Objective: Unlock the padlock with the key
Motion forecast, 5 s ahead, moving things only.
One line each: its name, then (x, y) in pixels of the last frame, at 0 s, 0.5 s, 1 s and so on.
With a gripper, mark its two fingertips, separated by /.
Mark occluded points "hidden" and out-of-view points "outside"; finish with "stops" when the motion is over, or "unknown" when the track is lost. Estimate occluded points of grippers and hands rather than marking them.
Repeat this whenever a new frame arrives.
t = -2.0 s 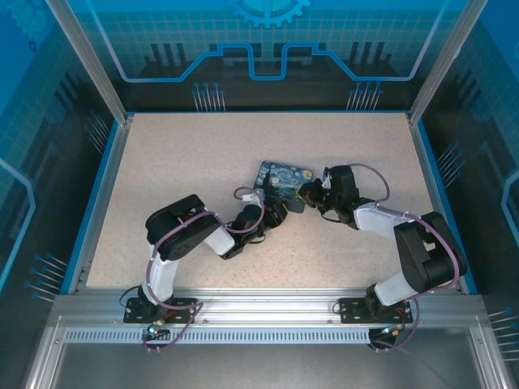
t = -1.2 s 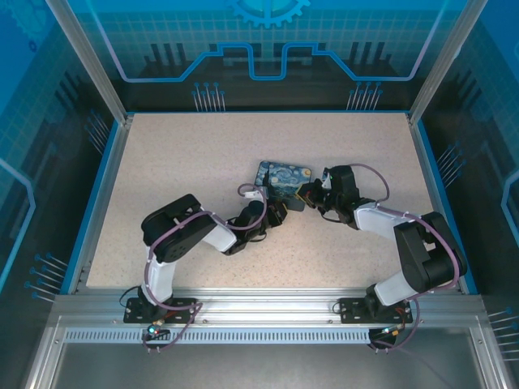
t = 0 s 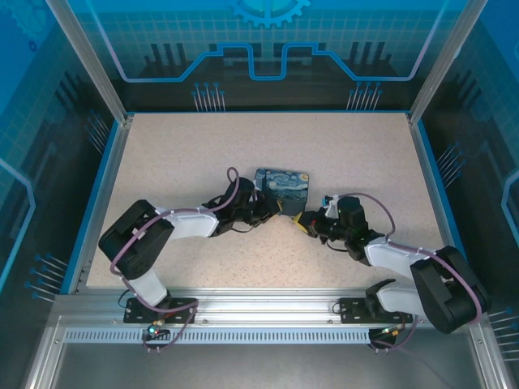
robot's left gripper: (279, 211)/(280, 210) (278, 206)/(279, 205) (279, 202)/(280, 201) (284, 204)/(285, 202) (284, 203)/(285, 202) (284, 203)/(285, 202) (284, 203)/(285, 202) (284, 203)/(285, 202) (284, 203)/(285, 201) (284, 202)/(284, 200) (281, 199)/(282, 197)
robot's right gripper: (295, 219)/(295, 220) (296, 215)/(296, 216) (296, 213)/(296, 213) (297, 211)/(297, 211) (300, 212)/(300, 213) (298, 215)/(298, 216) (295, 210)/(295, 211) (293, 210)/(294, 211) (294, 209)/(294, 209) (293, 208)/(293, 208) (290, 204)/(290, 204)

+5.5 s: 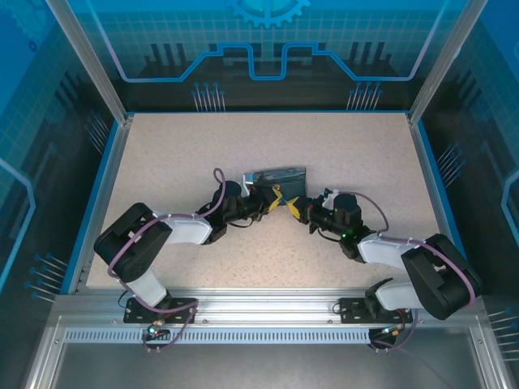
small blue padlock: (278, 193) (278, 193) (277, 191) (273, 192) (273, 196) (273, 201) (275, 204) (277, 203) stops
robot's left gripper: (280, 198)/(281, 197) (280, 199)/(281, 198) (280, 197)/(280, 195) (276, 197)/(277, 195) (274, 201)/(275, 199) (275, 205)/(276, 204) (276, 210)/(277, 209) stops
robot's right gripper: (289, 202)/(289, 203) (289, 202)/(289, 203) (286, 198)/(286, 199) (283, 197)/(283, 197) (280, 198)/(280, 199) (277, 191)/(279, 207) (285, 197)/(293, 218) (296, 204)/(313, 209) (294, 211)/(305, 209) (291, 214)/(300, 211) (288, 216)/(295, 212)

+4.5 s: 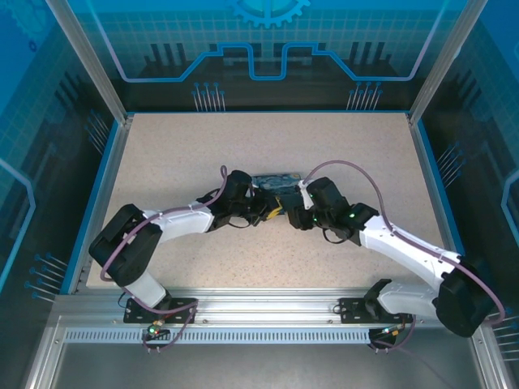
small blue padlock: (278, 203) (279, 203) (279, 204) (279, 204) (279, 204) (279, 204) (279, 206) (279, 211) (281, 214) stops
robot's left gripper: (279, 209)/(280, 208) (280, 210)/(281, 209) (279, 210)/(281, 209) (280, 210)/(281, 208) (279, 210)/(281, 208) (279, 209)/(280, 208) (279, 209)/(280, 208) (275, 217)/(276, 216) (277, 219)/(284, 212) (266, 225)/(282, 211) (252, 197)/(273, 187)
robot's right gripper: (291, 214)/(300, 211) (288, 216)/(295, 212) (284, 216)/(292, 211) (285, 220)/(294, 214) (285, 214)/(292, 209) (286, 213)/(287, 212) (285, 217)/(298, 209) (300, 221)/(319, 217) (295, 223)/(313, 221) (295, 222)/(313, 223) (289, 222)/(307, 226)

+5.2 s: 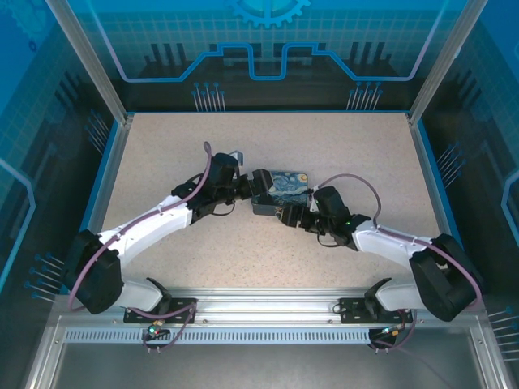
small blue padlock: (281, 216) (282, 214) (282, 213) (281, 212) (281, 211) (281, 211) (282, 211) (285, 212) (289, 212) (292, 213) (293, 212)
robot's left gripper: (245, 189)/(269, 181) (242, 195)/(267, 187) (238, 196)/(263, 188) (237, 196)/(261, 187) (238, 196)/(261, 187) (238, 196)/(262, 187) (238, 196)/(262, 187) (238, 196)/(262, 187) (234, 196)/(259, 188) (236, 195)/(263, 192) (235, 199)/(262, 198)
robot's right gripper: (284, 215)/(301, 220) (275, 199)/(292, 203) (283, 210)/(296, 211) (283, 215)/(293, 214) (280, 216)/(289, 215) (277, 218)/(285, 217) (279, 219)/(285, 219) (282, 219)/(285, 219) (287, 220)/(289, 220) stops

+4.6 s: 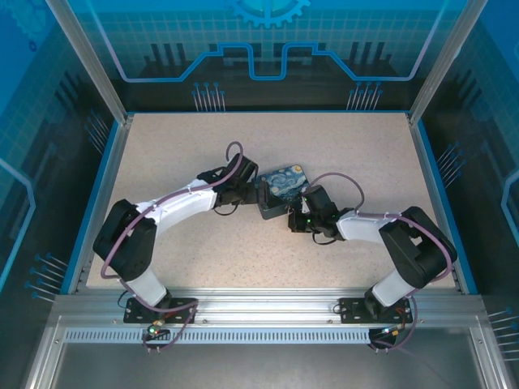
blue Starry Night tin box: (282, 191) (284, 190) (289, 189) (290, 188) (291, 186) (295, 184) (299, 185) (300, 185) (301, 185) (305, 188) (306, 188)
small blue padlock: (293, 213) (293, 211) (295, 211) (297, 210) (299, 207) (305, 205) (311, 205) (313, 205) (314, 205) (317, 207) (318, 207)
small metal key: hidden hidden hidden hidden (294, 216) (298, 214) (304, 215) (306, 214) (307, 215) (309, 221) (311, 221)
robot's left gripper: (236, 196)/(263, 194) (235, 199)/(262, 197) (241, 197)/(268, 196) (242, 198)/(269, 196) (245, 198)/(271, 196) (248, 197)/(274, 195) (251, 198)/(277, 196) (252, 198)/(277, 195) (252, 198)/(278, 195) (244, 205)/(271, 204) (262, 194)/(289, 195)
robot's right gripper: (290, 222)/(292, 222) (289, 220)/(291, 220) (290, 221)/(291, 221) (290, 220)/(291, 220) (293, 212)/(294, 213) (299, 208)/(300, 209) (306, 210)/(307, 211) (308, 209)/(309, 210) (308, 208)/(309, 209) (310, 214)/(311, 215) (311, 214)/(312, 215)

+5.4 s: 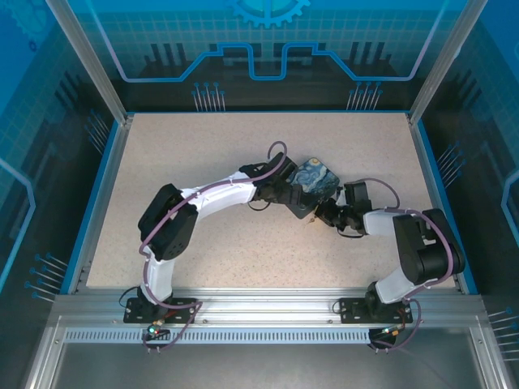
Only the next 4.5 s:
blue Starry Night tin box: (308, 187) (312, 186) (316, 186) (326, 187) (319, 184) (292, 183) (282, 182) (283, 180) (284, 179) (288, 177)
small blue padlock: (322, 206) (328, 203) (333, 201) (341, 204) (331, 205) (306, 203) (297, 202) (298, 200) (299, 198) (306, 193)
small metal key: (314, 218) (320, 214) (327, 211) (336, 213) (324, 217) (301, 216) (292, 214) (293, 211) (294, 209) (302, 202)
robot's left gripper: (267, 194)/(294, 197) (270, 192)/(297, 196) (274, 190)/(300, 195) (276, 190)/(303, 195) (267, 194)/(294, 201) (249, 182)/(276, 187) (252, 181)/(279, 186) (253, 180)/(280, 185) stops
robot's right gripper: (316, 213)/(317, 214) (322, 213)/(323, 214) (329, 205)/(330, 206) (337, 208)/(338, 209) (323, 211)/(324, 212) (291, 207)/(292, 208) (290, 212)/(291, 213) (291, 208)/(292, 209) (292, 203)/(292, 204) (301, 196)/(302, 197)

